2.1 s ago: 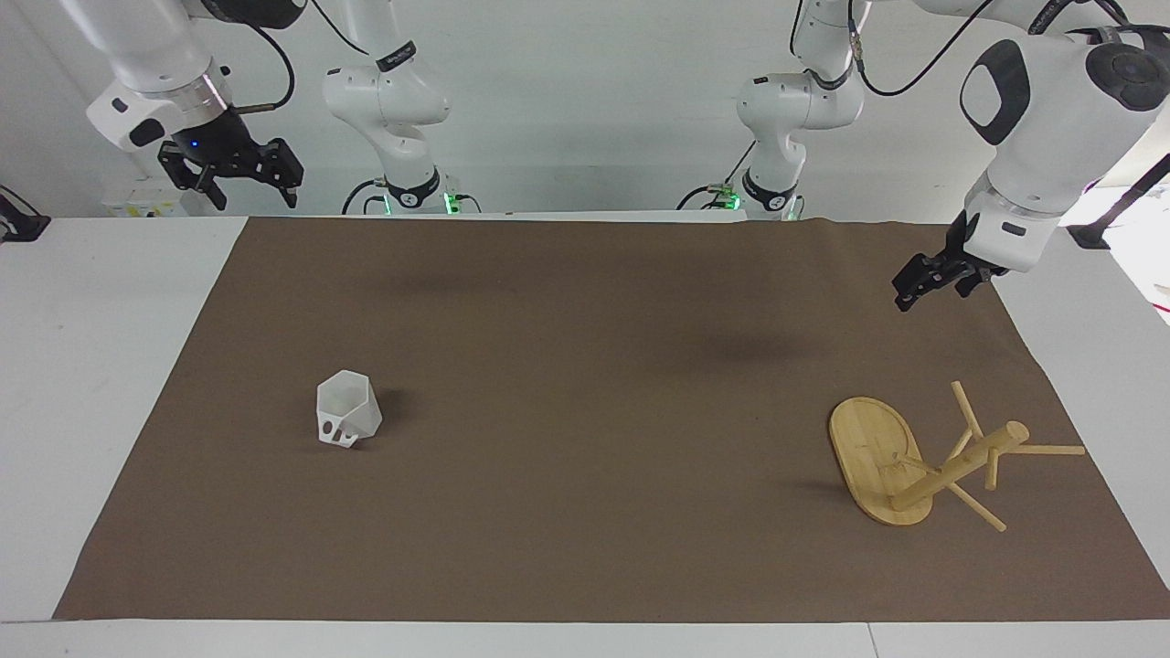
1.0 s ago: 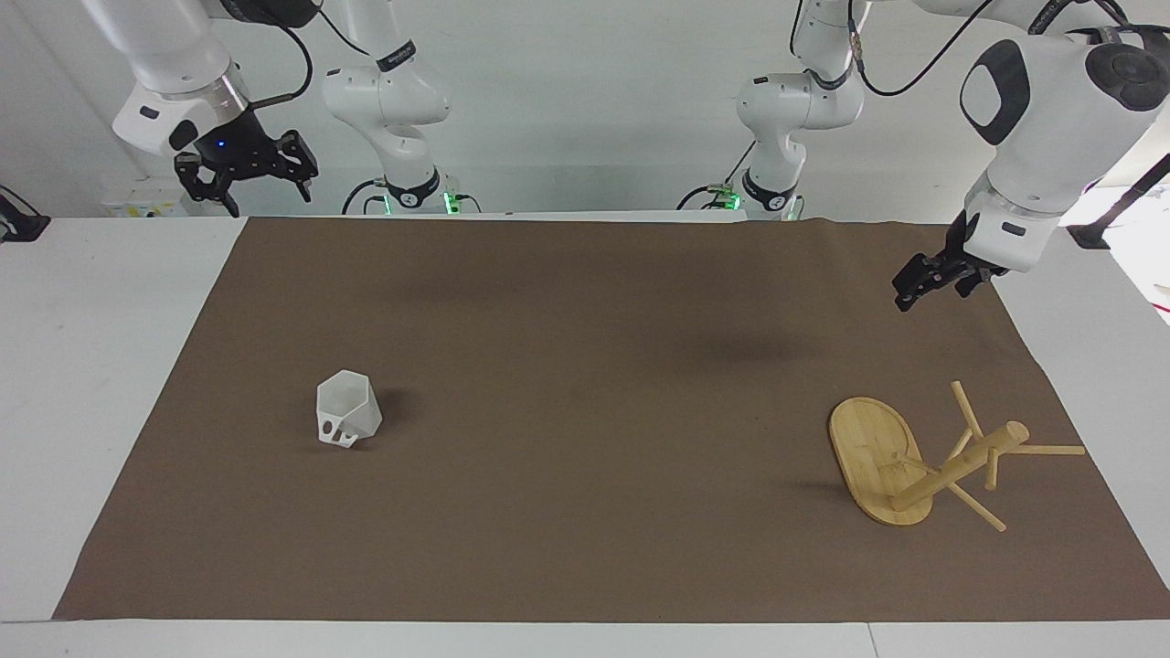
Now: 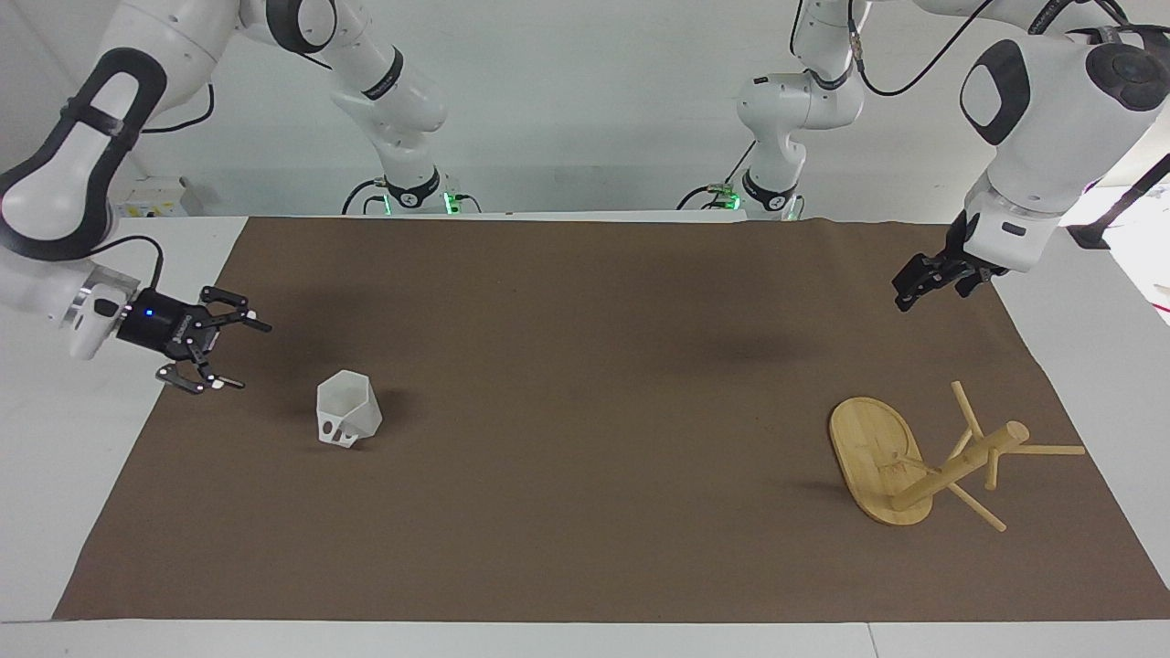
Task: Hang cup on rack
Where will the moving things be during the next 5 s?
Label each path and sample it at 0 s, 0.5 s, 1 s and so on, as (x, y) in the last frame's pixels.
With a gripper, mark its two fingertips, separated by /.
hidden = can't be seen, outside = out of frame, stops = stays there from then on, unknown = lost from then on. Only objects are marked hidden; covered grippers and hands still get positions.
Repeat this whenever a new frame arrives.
white hexagonal cup: (347, 408) (347, 408) (347, 408) (347, 408) (347, 408) (348, 407) (358, 404) (393, 397) (525, 372) (661, 333) (685, 321)
robot's left gripper: (906, 305)/(961, 291) (906, 305)/(961, 291) (906, 305)/(961, 291) (906, 305)/(961, 291) (906, 305)/(962, 291) (916, 301)/(978, 294) (920, 302)/(981, 295) (920, 302)/(981, 295) (919, 300)/(979, 293) (814, 295)/(869, 279) (734, 311)/(785, 294)
robot's right gripper: (251, 390)/(274, 337) (297, 415)/(314, 365) (311, 429)/(330, 381) (324, 431)/(342, 383) (338, 435)/(355, 386) (353, 435)/(370, 387) (362, 433)/(378, 387) (392, 425)/(402, 386) (550, 409)/(556, 366) (679, 355)/(689, 314) (685, 352)/(696, 311)

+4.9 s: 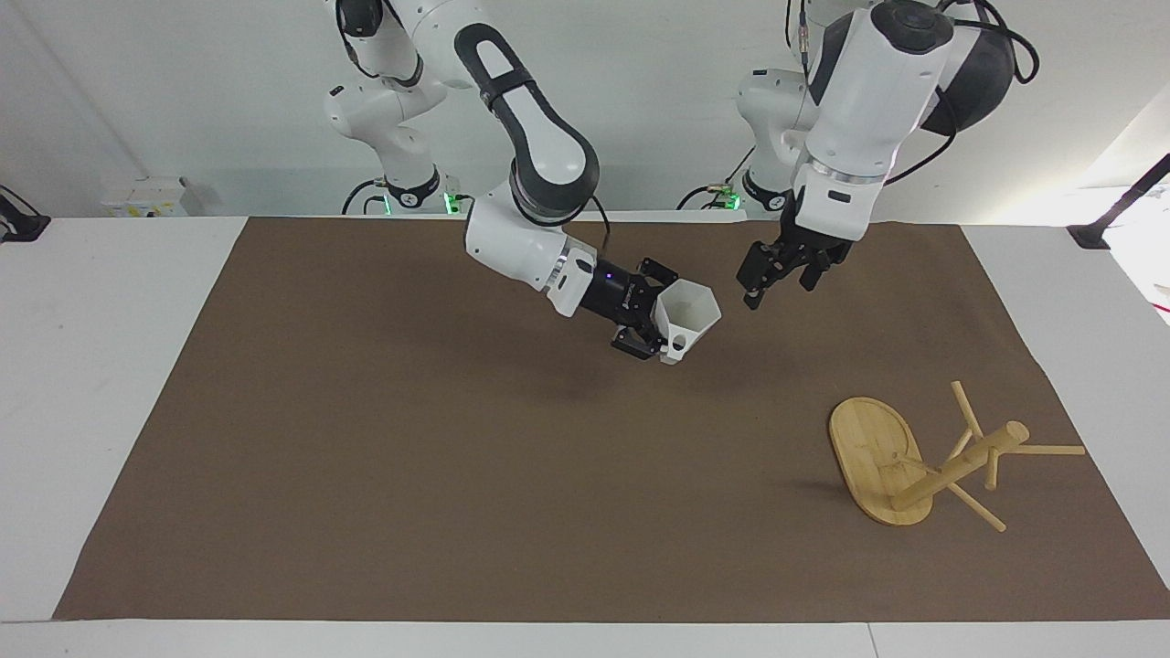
white hexagonal cup: (686, 320) (684, 322) (685, 323) (692, 325) (710, 334) (782, 370) (795, 383) (830, 420) (860, 447) (877, 457) (899, 487)
robot's left gripper: (750, 306)/(801, 288) (706, 318)/(760, 307) (694, 312)/(722, 311) (704, 312)/(708, 312) (730, 323)/(733, 322) (804, 352)/(807, 351) (806, 368)/(808, 368) (835, 399)/(836, 399) (875, 433)/(876, 432) (875, 435)/(876, 434) (876, 437)/(877, 424)
robot's right gripper: (686, 351)/(697, 311) (684, 353)/(696, 312) (683, 353)/(695, 313) (685, 352)/(697, 312) (671, 354)/(687, 302) (561, 357)/(574, 305) (398, 375)/(414, 325) (298, 361)/(327, 309) (210, 290)/(268, 247) (217, 208)/(285, 199) (211, 205)/(277, 201)

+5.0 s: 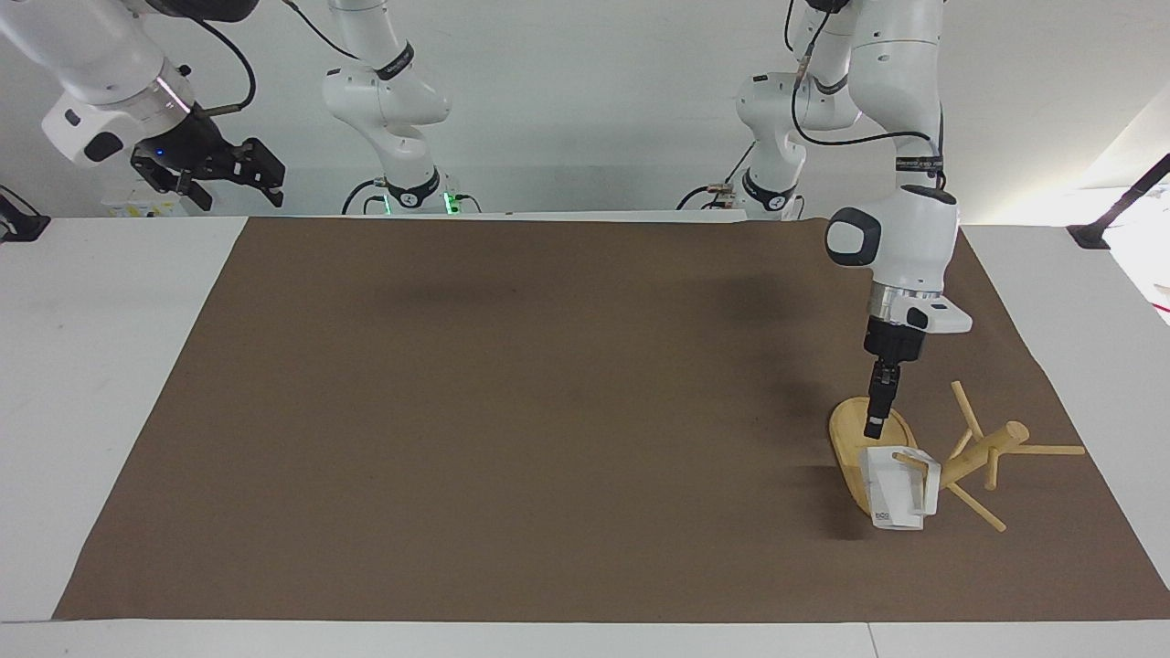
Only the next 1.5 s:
robot's left gripper: (877, 436)/(878, 424) (909, 394)/(907, 370) (929, 306)/(960, 279) (929, 286)/(987, 277)

